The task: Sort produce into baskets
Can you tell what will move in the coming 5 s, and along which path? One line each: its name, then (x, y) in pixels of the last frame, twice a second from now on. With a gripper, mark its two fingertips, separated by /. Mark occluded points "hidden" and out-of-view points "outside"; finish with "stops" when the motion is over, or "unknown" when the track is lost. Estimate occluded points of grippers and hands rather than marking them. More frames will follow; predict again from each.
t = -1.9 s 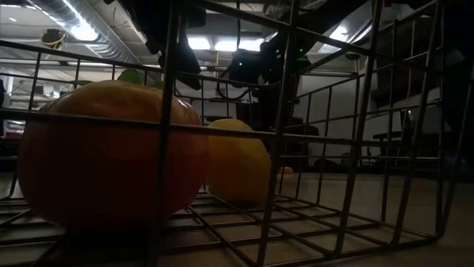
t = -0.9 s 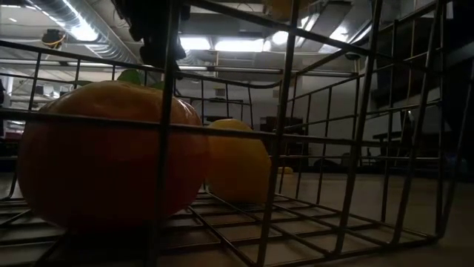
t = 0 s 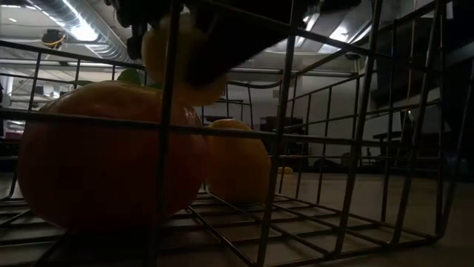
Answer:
yellow lemon: (184, 61) (176, 62) (180, 98) (181, 112) stops
right gripper: (189, 83)/(194, 63) (180, 82)/(187, 63) (211, 59)/(244, 55) (265, 26)/(302, 41) outside outside outside outside outside outside outside

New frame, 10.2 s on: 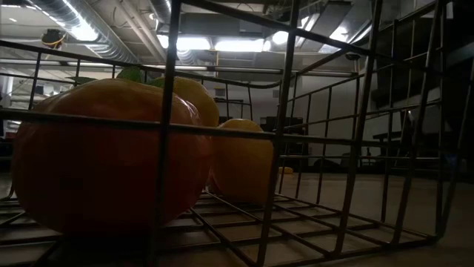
right gripper: outside outside outside outside outside (276, 15)/(289, 15) (273, 17)/(287, 18) (268, 21)/(284, 23) (267, 27)/(282, 27) (263, 61)/(273, 56) (249, 116)/(259, 111)

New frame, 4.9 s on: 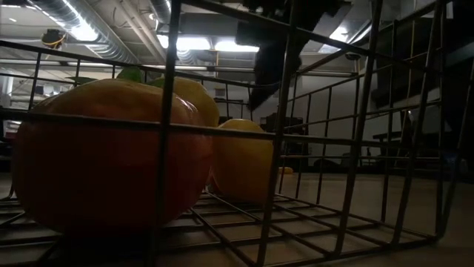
wire basket: (215, 141) (215, 141) (215, 141) (215, 141) (215, 141) (216, 141) (216, 141) (224, 140) (235, 141) stops
red tomato with green leaves: (112, 156) (112, 156) (112, 156) (112, 156) (112, 156) (112, 156) (113, 156) (124, 156) (142, 156) (150, 156) (150, 156)
yellow lemon: (244, 162) (244, 162) (244, 162) (244, 162) (244, 162) (245, 161) (245, 161) (252, 161) (265, 162) (270, 162) (270, 162)
yellow lemon: (181, 112) (181, 112) (181, 112) (181, 112) (181, 112) (182, 112) (183, 112) (191, 112) (204, 114) (210, 114) (210, 114)
right gripper: (250, 111)/(258, 104) (247, 140)/(263, 138) (243, 154)/(262, 154) (235, 155)/(254, 155) (226, 154)/(246, 154) (227, 160)/(246, 160) (232, 164)/(249, 164) (235, 165)/(251, 165) (233, 151)/(249, 151) (222, 122)/(238, 122) (191, 94)/(208, 96)

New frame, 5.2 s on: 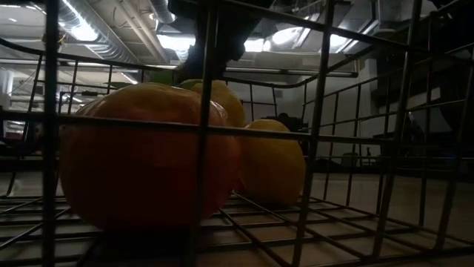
brownish pear: (185, 85) (172, 72) (159, 60) (146, 47) (143, 45) (141, 42) (141, 42) (141, 42) (132, 36) (99, 9) hidden
left gripper: outside outside outside (135, 32)/(175, 27) (129, 36)/(165, 32) (124, 39)/(158, 36) (124, 39)/(158, 36) (124, 39)/(158, 36) (115, 32)/(149, 28) (77, 6)/(118, 0) outside
right gripper: (178, 83)/(194, 86) (162, 71)/(179, 74) (147, 59)/(163, 61) (132, 47)/(148, 49) (129, 43)/(146, 46) (126, 39)/(144, 43) (126, 39)/(144, 43) (125, 38)/(145, 44) (128, 34)/(152, 48) (151, 33)/(158, 53) (166, 51)/(174, 66)

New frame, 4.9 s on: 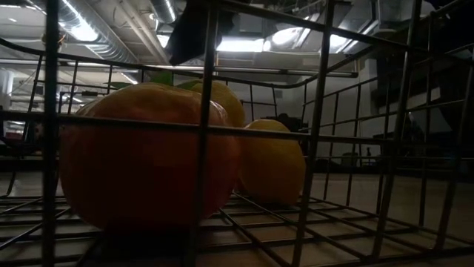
wire basket: (238, 141) (238, 141) (238, 141) (238, 141) (238, 141) (233, 141) (219, 140) (214, 139) (211, 139) (207, 139) (199, 138)
red tomato with green leaves: (150, 156) (150, 156) (150, 156) (150, 156) (150, 156) (154, 157) (166, 157) (161, 157) (151, 157) (144, 156) (146, 156)
yellow lemon: (270, 162) (270, 162) (270, 162) (270, 162) (270, 162) (266, 162) (257, 160) (258, 162) (262, 165) (265, 168) (259, 167)
yellow lemon: (210, 114) (210, 114) (210, 114) (210, 114) (210, 114) (210, 114) hidden hidden hidden (208, 163) (203, 163)
right gripper: (166, 50)/(173, 65) (168, 52)/(175, 65) (192, 64)/(199, 68) (239, 97)/(246, 91) (265, 131)/(276, 127) (273, 156)/(289, 156) (274, 164)/(292, 164) (274, 165)/(293, 165) stops

